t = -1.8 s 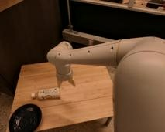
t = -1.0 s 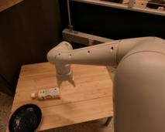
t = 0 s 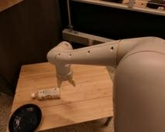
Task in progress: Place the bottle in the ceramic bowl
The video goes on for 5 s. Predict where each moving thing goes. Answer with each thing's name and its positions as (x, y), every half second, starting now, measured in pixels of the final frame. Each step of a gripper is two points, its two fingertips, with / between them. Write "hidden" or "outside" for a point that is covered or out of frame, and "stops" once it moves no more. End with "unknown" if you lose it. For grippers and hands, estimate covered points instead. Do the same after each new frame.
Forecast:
robot's right gripper: (59, 86)/(75, 84) (59, 86)/(75, 84) (59, 86)/(75, 84) (59, 86)/(75, 84) (59, 86)/(75, 84) (59, 86)/(75, 84) (59, 86)/(75, 84) (59, 86)/(75, 84) (59, 86)/(75, 84) (58, 87)/(73, 83) (58, 92)/(69, 81)

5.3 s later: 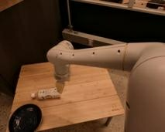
robot's right gripper: (59, 93)/(67, 80) (58, 93)/(64, 79) (57, 92)/(55, 78) (57, 91)/(47, 78) (57, 91)/(47, 78) (54, 93)/(49, 80) (60, 95)/(55, 80) (63, 95)/(59, 80) (63, 95)/(61, 81) (62, 96)/(60, 82) (57, 95)/(54, 83)

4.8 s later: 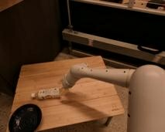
plastic bottle with white label: (47, 94) (45, 94) (45, 94) (43, 94) (42, 94) (37, 92) (32, 92) (30, 100) (28, 103) (30, 105) (31, 107)
robot's right gripper: (59, 95)/(57, 83) (55, 96)/(53, 84) (55, 97)/(53, 88) (53, 94)/(53, 93) (53, 94)/(53, 93) (47, 88)/(47, 87) (42, 87)/(42, 86) (39, 93)/(38, 93) (38, 95)/(36, 94) (39, 96)/(38, 95) (40, 96)/(39, 96)

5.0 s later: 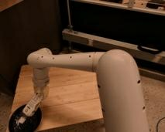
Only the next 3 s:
plastic bottle with white label: (31, 107) (31, 107) (25, 112) (24, 113) (26, 113) (27, 114) (28, 115)
robot's right gripper: (40, 96)/(39, 96) (41, 97)/(40, 96) (33, 101)/(32, 100) (34, 103)/(29, 101) (41, 104)/(25, 98) (43, 104)/(25, 97) (43, 104)/(25, 97)

